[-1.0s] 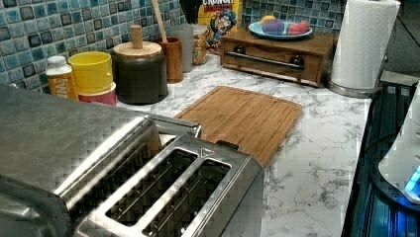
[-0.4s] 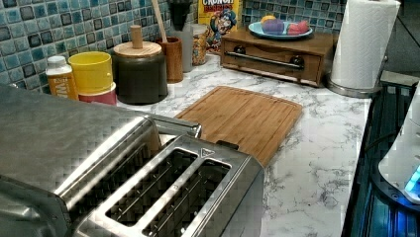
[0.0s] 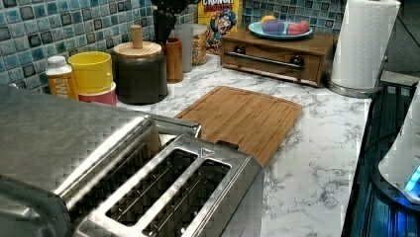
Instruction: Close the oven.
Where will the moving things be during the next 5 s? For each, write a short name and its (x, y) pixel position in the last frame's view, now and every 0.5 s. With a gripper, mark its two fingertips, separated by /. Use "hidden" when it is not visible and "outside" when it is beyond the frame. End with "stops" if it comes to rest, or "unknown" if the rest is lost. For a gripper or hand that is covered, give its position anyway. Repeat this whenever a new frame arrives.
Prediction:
toaster oven door: (142, 134) (142, 134) (142, 134) (142, 134) (142, 134) (142, 134) (142, 134) (142, 134) (142, 134) (135, 125) (122, 117)
black robot gripper: (165, 43)/(161, 41) (165, 80)/(161, 78) (166, 110)/(162, 108) (160, 113)/(156, 111) (154, 117)/(150, 115) (157, 122)/(152, 120) (159, 126)/(155, 124) (156, 124)/(151, 122) (154, 122)/(149, 120) (145, 103)/(141, 101) (124, 95)/(119, 93)

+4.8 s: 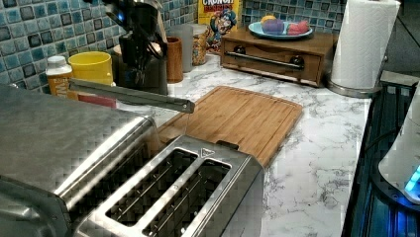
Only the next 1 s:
toaster oven door: (130, 119) (112, 114) (100, 116)
black robot gripper: (138, 90)/(134, 88) (106, 101)/(100, 99) (87, 103)/(81, 101)

